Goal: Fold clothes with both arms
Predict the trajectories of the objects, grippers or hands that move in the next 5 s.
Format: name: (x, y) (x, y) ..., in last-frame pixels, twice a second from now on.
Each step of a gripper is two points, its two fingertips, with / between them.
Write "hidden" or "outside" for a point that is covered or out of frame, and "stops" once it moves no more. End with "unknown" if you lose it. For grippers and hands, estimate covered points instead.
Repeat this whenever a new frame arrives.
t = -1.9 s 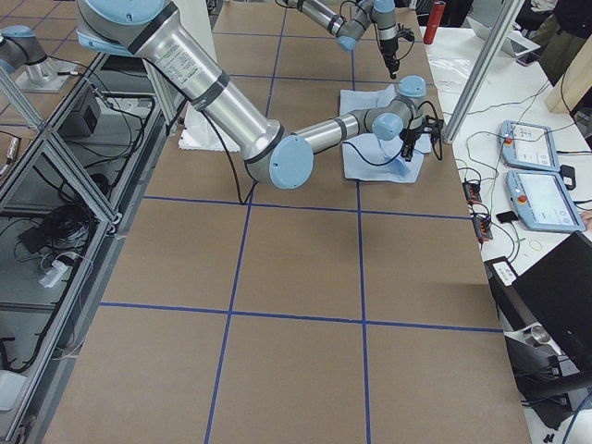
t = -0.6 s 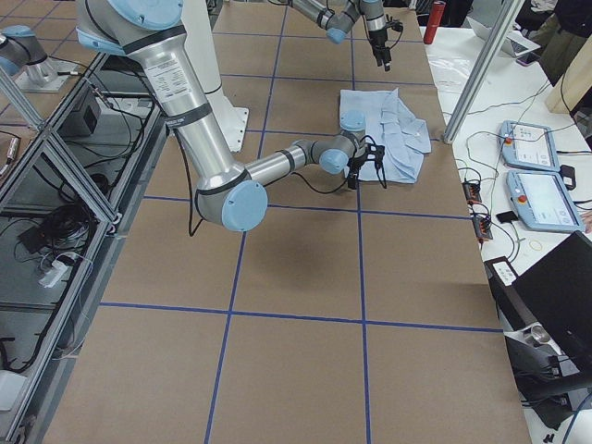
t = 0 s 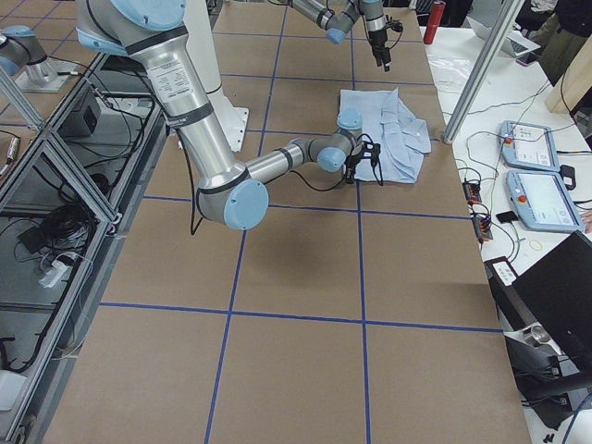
light blue shirt: (384, 137) (381, 140) (366, 148) (324, 166) (280, 172) stops
robot's left gripper: (379, 67)/(386, 72) (379, 67)/(386, 72) (379, 67)/(386, 72) (374, 69)/(381, 74) (369, 68)/(376, 72) (359, 76)/(365, 80) (324, 98)/(331, 102) (299, 113)/(305, 119) (298, 118)/(304, 124) (301, 120)/(306, 126) (302, 122)/(307, 127)
robot's right gripper: (353, 172)/(350, 183) (349, 172)/(349, 172) (324, 179)/(324, 179) (261, 172)/(261, 172) (211, 161)/(211, 162) (231, 136)/(231, 155) (273, 130)/(272, 153) (288, 136)/(286, 159) stops

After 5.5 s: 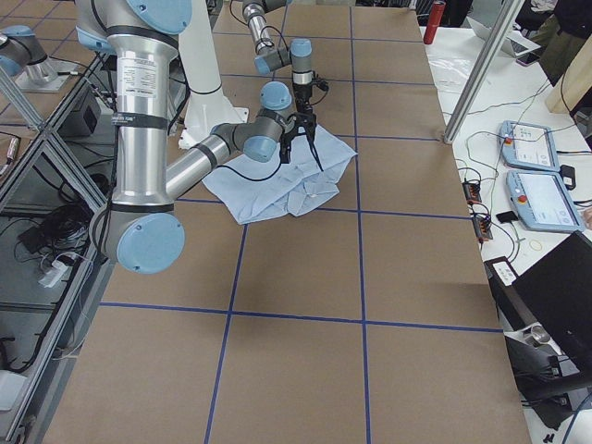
light blue shirt: (280, 172) (294, 164) (307, 157) (324, 150) (341, 142) stops
robot's left gripper: (302, 124)/(306, 128) (310, 122)/(310, 122) (336, 109)/(336, 109) (372, 111)/(372, 111) (392, 111)/(392, 111) (391, 106)/(395, 109) (373, 94)/(379, 100) (352, 74)/(356, 81) (346, 72)/(350, 78) stops
robot's right gripper: (290, 138)/(288, 160) (291, 138)/(289, 161) (293, 139)/(291, 162) (295, 140)/(293, 162) (297, 140)/(294, 162) (304, 138)/(302, 160) (301, 135)/(300, 155) (290, 130)/(291, 145) (285, 136)/(289, 148) (285, 143)/(290, 154) (287, 149)/(292, 160)

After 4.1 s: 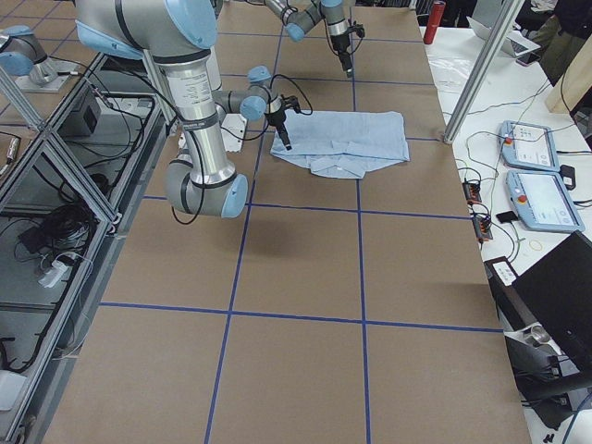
robot's right gripper: (285, 138)/(290, 150) (285, 145)/(290, 156) (289, 152)/(294, 163) (295, 173)/(301, 185) (313, 151)/(319, 163) (325, 138)/(332, 149) (320, 144)/(327, 154) (318, 148)/(325, 158) (318, 152)/(325, 161) (326, 164)/(334, 174) (330, 168)/(340, 179)

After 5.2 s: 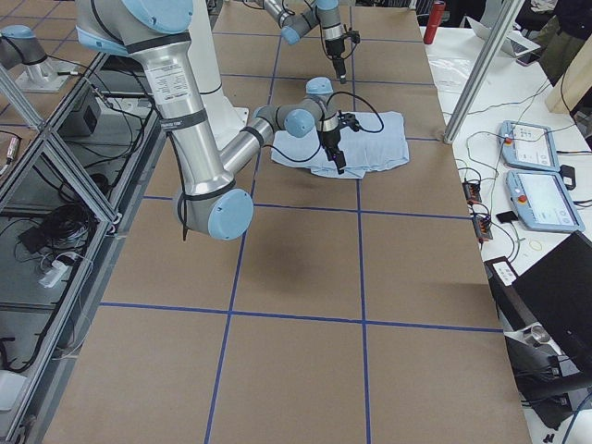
robot's left gripper: (339, 79)/(342, 85) (313, 87)/(317, 92) (280, 105)/(285, 112) (277, 111)/(280, 119) (279, 112)/(281, 118) (282, 112)/(284, 117) (282, 114)/(284, 117) (284, 113)/(285, 113) (286, 109)/(286, 109) stops
robot's right gripper: (331, 161)/(341, 173) (321, 144)/(326, 160) (312, 137)/(314, 154) (310, 133)/(311, 151) (310, 133)/(311, 151) (309, 133)/(311, 151) (309, 134)/(311, 151) (308, 134)/(310, 151) (295, 130)/(292, 147) (285, 133)/(274, 148) (285, 138)/(271, 150)

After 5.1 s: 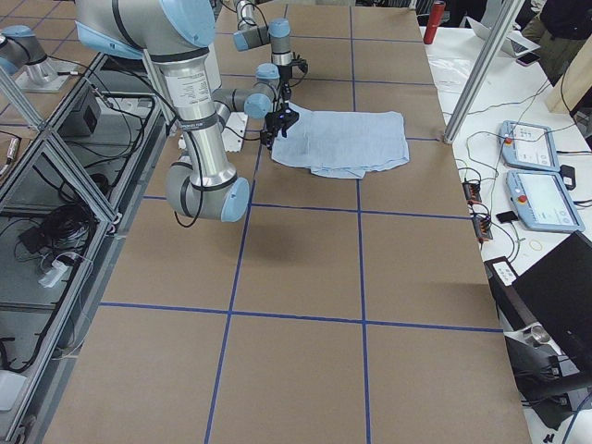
robot's right gripper: (284, 138)/(270, 149) (283, 141)/(269, 152) (281, 146)/(268, 156) (280, 146)/(267, 157) (278, 149)/(269, 156) (279, 148)/(271, 155) (277, 150)/(277, 150) (278, 149)/(277, 150) (282, 144)/(273, 152) stops

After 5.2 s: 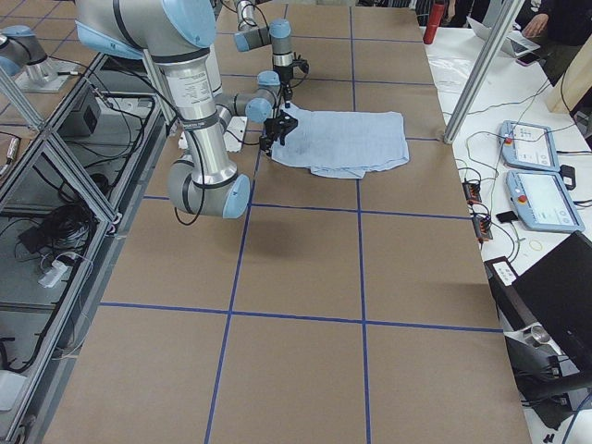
light blue shirt: (341, 142) (341, 142) (341, 142) (341, 142) (337, 141) (328, 138) (319, 136) (303, 135) (304, 136) (309, 138) (313, 140)
robot's left gripper: (287, 108)/(288, 108) (288, 109)/(288, 109) (288, 109)/(288, 109) (288, 109)/(288, 109) (288, 108)/(288, 108) (283, 102)/(283, 102) (265, 90)/(265, 90) (249, 83)/(249, 83) (266, 87)/(266, 87) (292, 97)/(293, 97) (310, 99)/(310, 99)
robot's right gripper: (282, 145)/(269, 156) (280, 147)/(270, 156) (279, 148)/(271, 154) (276, 149)/(276, 149) (278, 144)/(277, 144) (277, 133)/(277, 133) (261, 121)/(260, 121) (247, 109)/(246, 109) (263, 120)/(263, 121) (280, 125)/(280, 126) (298, 129)/(298, 130)

